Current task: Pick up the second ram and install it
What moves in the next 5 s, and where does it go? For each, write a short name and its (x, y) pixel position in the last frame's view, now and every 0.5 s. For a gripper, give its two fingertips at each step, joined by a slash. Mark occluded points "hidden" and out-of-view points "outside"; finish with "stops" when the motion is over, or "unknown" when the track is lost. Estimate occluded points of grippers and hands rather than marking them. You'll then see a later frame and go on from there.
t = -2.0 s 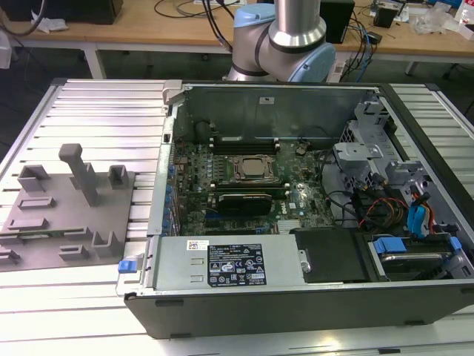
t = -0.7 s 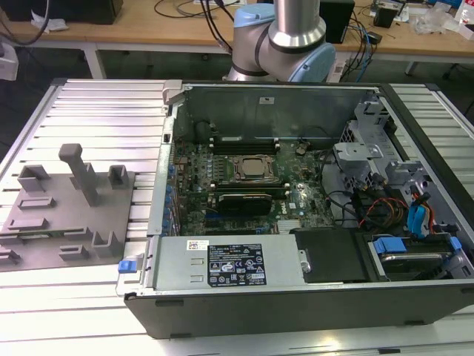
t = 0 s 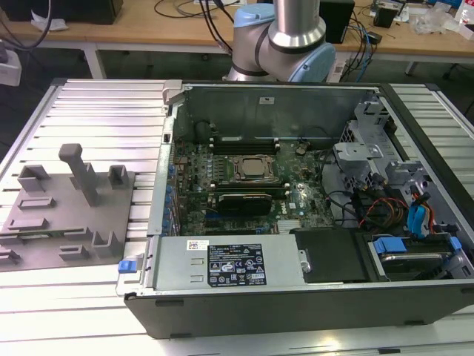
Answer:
black robot gripper: outside outside (1, 166)/(0, 182) (4, 169)/(0, 186) (5, 172)/(0, 188) (6, 174)/(0, 190) (8, 175)/(0, 192) (9, 176)/(0, 193) (10, 178)/(1, 194) (11, 180)/(3, 196) (13, 182)/(4, 198)

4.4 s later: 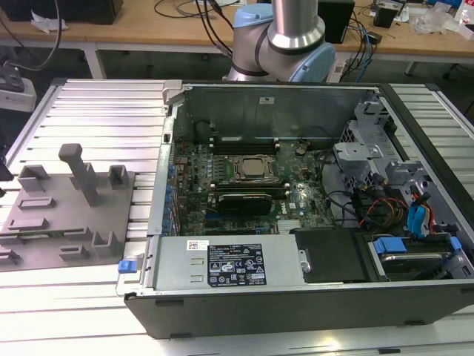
black robot gripper: (11, 179)/(2, 196) (13, 181)/(4, 198) (14, 183)/(5, 200) (16, 185)/(7, 202) (17, 187)/(8, 203) (19, 189)/(10, 205) (20, 190)/(11, 207) (21, 192)/(13, 208) (23, 194)/(15, 210) (24, 196)/(16, 212) (25, 197)/(18, 214)

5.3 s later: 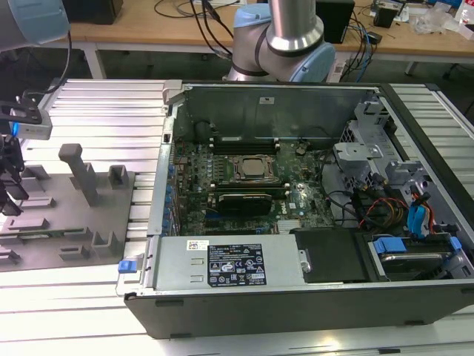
black robot gripper: (26, 198)/(19, 214) (27, 200)/(20, 216) (29, 201)/(21, 217) (30, 203)/(23, 219) (31, 205)/(24, 220) (31, 209)/(23, 224) (30, 214)/(22, 230) (28, 220)/(20, 235) (27, 225)/(18, 241) (34, 226)/(26, 242) (43, 226)/(36, 242)

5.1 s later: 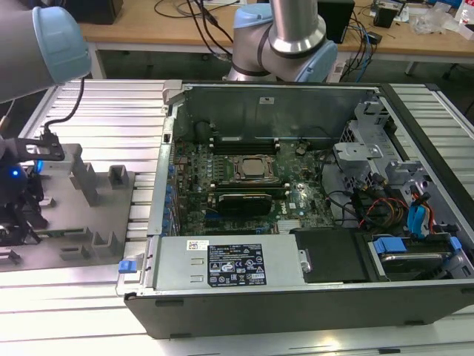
black robot gripper: (45, 226)/(38, 242) (48, 227)/(41, 242) (51, 227)/(45, 243) (52, 229)/(47, 242) (50, 234)/(49, 238) (50, 234)/(49, 238) (50, 234)/(49, 238) (50, 233)/(48, 237) (49, 230)/(47, 235) (48, 228)/(45, 233) (46, 226)/(44, 230)

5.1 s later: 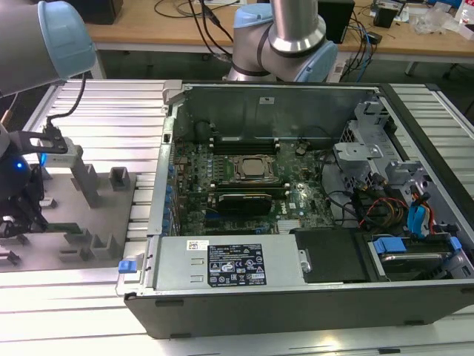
green RAM stick: (35, 228) (33, 226) (30, 223) (28, 220) (25, 216) (23, 212) (19, 206) (15, 200) (11, 194) (7, 187) (4, 182)
black robot gripper: (46, 225)/(44, 230) (44, 222)/(42, 227) (42, 219)/(39, 224) (39, 216)/(37, 220) (37, 212)/(35, 217) (35, 208)/(32, 213) (30, 203)/(28, 207) (26, 197)/(23, 201) (21, 190)/(19, 195) (16, 184)/(14, 189) (13, 179)/(10, 183)

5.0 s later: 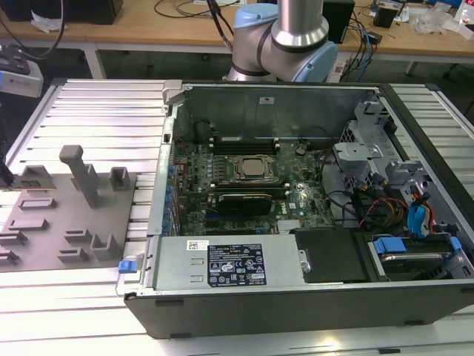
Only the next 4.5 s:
green RAM stick: (4, 182) (2, 178) (0, 173) (0, 166) (0, 162) (0, 156) (0, 149) (0, 138) (0, 128) (0, 117)
black robot gripper: (13, 179)/(10, 183) (9, 175)/(7, 179) (5, 169)/(4, 174) (0, 162)/(0, 167) outside outside outside outside outside outside

